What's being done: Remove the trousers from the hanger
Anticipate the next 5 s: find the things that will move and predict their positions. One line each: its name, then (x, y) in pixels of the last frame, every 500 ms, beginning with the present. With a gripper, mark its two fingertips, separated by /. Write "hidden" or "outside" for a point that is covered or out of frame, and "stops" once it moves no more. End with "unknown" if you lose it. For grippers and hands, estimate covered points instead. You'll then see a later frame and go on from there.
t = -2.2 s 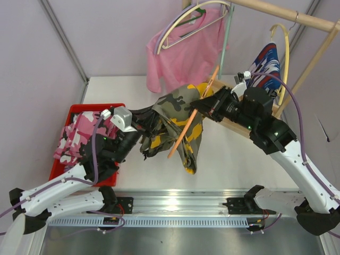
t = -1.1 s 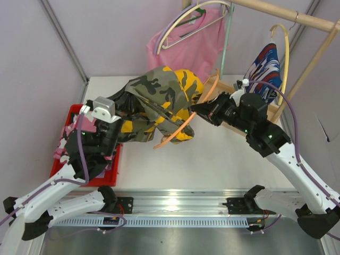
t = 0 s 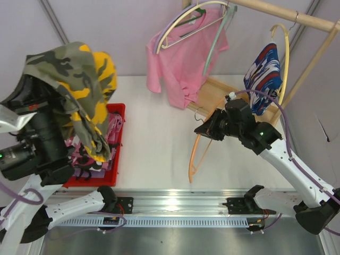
yellow-green camouflage trousers: (74, 96) (77, 103) (76, 115) (59, 126) (61, 124) (63, 123) (60, 132) (53, 135) (48, 142) (46, 151) (56, 149)
orange plastic hanger: (204, 137) (206, 137) (204, 134) (184, 128) (147, 122) (112, 118) (91, 134) (111, 123) (137, 104) (159, 97) (166, 100)
robot's left gripper: (33, 57)/(33, 57) (53, 70)/(53, 70) (44, 84)/(44, 84) (30, 92)/(30, 92) (24, 97)/(24, 97) (23, 97)/(23, 97) (29, 92)/(29, 92) (20, 101)/(20, 101) (14, 113)/(14, 113) (5, 120)/(5, 120) (30, 118)/(30, 118)
robot's right gripper: (197, 131)/(197, 131) (199, 132)/(199, 132) (199, 131)/(199, 131) (176, 133)/(176, 133) (141, 119)/(141, 119) (108, 136)/(108, 136) (85, 144)/(85, 143) (104, 135)/(104, 135) (131, 109)/(131, 109) (152, 107)/(152, 107) (162, 108)/(162, 108)

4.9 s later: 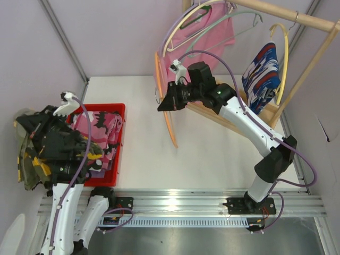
yellow-green camouflage trousers: (51, 150) (72, 147) (85, 136) (91, 137) (95, 141) (95, 140) stops
orange plastic hanger: (165, 100) (170, 101) (172, 103) (172, 104) (171, 106) (170, 105) (165, 109) (167, 110) stops
robot's left gripper: (20, 117)/(20, 117) (55, 112)/(55, 112) (81, 100)/(81, 100) (90, 97)/(106, 107) (64, 102)/(88, 95) (70, 159)/(78, 140) (78, 162)/(81, 148) (72, 147)/(72, 147) (74, 177)/(75, 156) (68, 177)/(69, 157) (72, 163)/(72, 162)
robot's right gripper: (160, 109)/(160, 108) (165, 109)/(165, 109) (167, 111)/(167, 111) (168, 111)/(168, 111) (164, 116)/(164, 116) (162, 118)/(163, 117) (157, 119)/(157, 119) (158, 120)/(159, 120) (160, 120)/(161, 119) (162, 121)/(163, 121) (160, 119)/(160, 119)

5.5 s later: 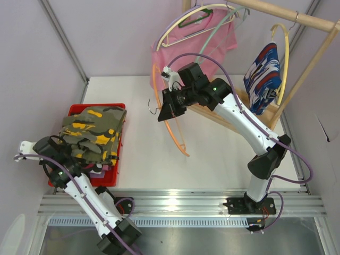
orange plastic hanger: (168, 110) (168, 111) (168, 111) (168, 112) (167, 112) (166, 111) (169, 107) (181, 98) (189, 99) (188, 102) (187, 103)
robot's left gripper: (62, 148)/(62, 147) (60, 154)/(61, 151) (73, 167)/(73, 162) (61, 150)/(61, 150) (59, 143)/(59, 143) (52, 161)/(56, 140) (72, 117)/(77, 108) (77, 139)/(85, 123) (69, 150)/(77, 132) (73, 155)/(79, 142) (70, 146)/(70, 146)
robot's right gripper: (160, 120)/(160, 120) (160, 120)/(160, 120) (160, 120)/(160, 120) (159, 122)/(160, 121) (159, 122)/(159, 121) (158, 121)/(158, 121) (158, 118)/(159, 118) (171, 115)/(171, 114) (181, 112)/(181, 112) (177, 113)/(178, 113) (177, 112)/(177, 112)

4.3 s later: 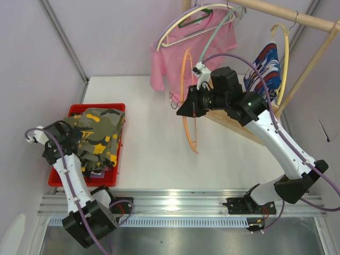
orange plastic hanger: (189, 101) (187, 103) (185, 101) (184, 100) (186, 99) (191, 96) (199, 95) (204, 93) (206, 91) (198, 88) (191, 69)
robot's left gripper: (68, 155)/(76, 137) (72, 146)/(72, 146) (64, 154)/(64, 154) (75, 176)/(77, 160) (72, 122)/(74, 118) (96, 133)/(96, 133) (94, 97)/(102, 92) (168, 98)/(181, 108) (183, 98)/(198, 107) (154, 88)/(173, 94) (167, 104)/(183, 116)
robot's right gripper: (179, 112)/(179, 112) (177, 113)/(178, 113) (176, 111)/(176, 111) (175, 112)/(175, 112) (176, 110)/(176, 110) (180, 106)/(180, 106) (190, 101)/(190, 101) (197, 87)/(197, 87) (198, 80)/(198, 80) (187, 79)/(188, 80) (178, 67)/(178, 67)

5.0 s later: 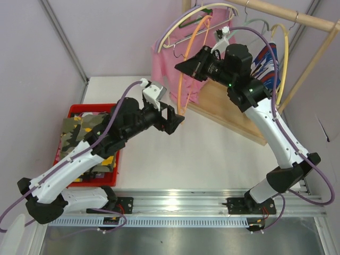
orange plastic hanger: (191, 67) (185, 74) (182, 74) (182, 76) (183, 76) (183, 75) (171, 70) (182, 59) (196, 47) (200, 41) (202, 38)
robot's left gripper: (168, 105)/(183, 117) (167, 95)/(184, 103) (171, 88)/(178, 91) (175, 88)/(180, 90) (173, 88)/(181, 91) (174, 90)/(179, 92) (172, 86)/(174, 86) (172, 73)/(174, 74) (187, 59)/(189, 60) (194, 53)/(196, 54) (195, 52)/(197, 53)
robot's right gripper: (177, 66)/(177, 67) (172, 69)/(172, 70) (169, 67)/(170, 67) (170, 69)/(170, 69) (171, 69)/(171, 69) (172, 66)/(172, 67) (173, 58)/(180, 64) (193, 47)/(208, 49) (255, 80)/(279, 85) (253, 65)/(273, 66) (204, 39)/(212, 40)

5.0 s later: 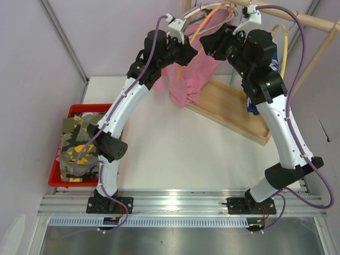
orange plastic hanger: (202, 38) (202, 35) (202, 35) (207, 31) (206, 29) (207, 30) (206, 29) (207, 30) (208, 33) (211, 32) (214, 31)
robot's left gripper: (196, 52)/(197, 52) (198, 49)/(199, 50) (198, 49)/(200, 50) (191, 52)/(201, 56) (192, 48)/(199, 52) (195, 48)/(196, 49) (193, 48)/(194, 48) (190, 49)/(191, 50) (193, 46)/(194, 47) (192, 46)/(197, 49) (172, 42)/(192, 53)
robot's right gripper: (202, 38)/(210, 39) (193, 34)/(200, 37) (192, 36)/(192, 36) (199, 28)/(199, 28) (200, 24)/(200, 24) (201, 23)/(201, 23) (201, 22)/(203, 24) (203, 24)/(205, 26) (205, 23)/(210, 26) (213, 16)/(223, 19) (247, 31)/(263, 35)

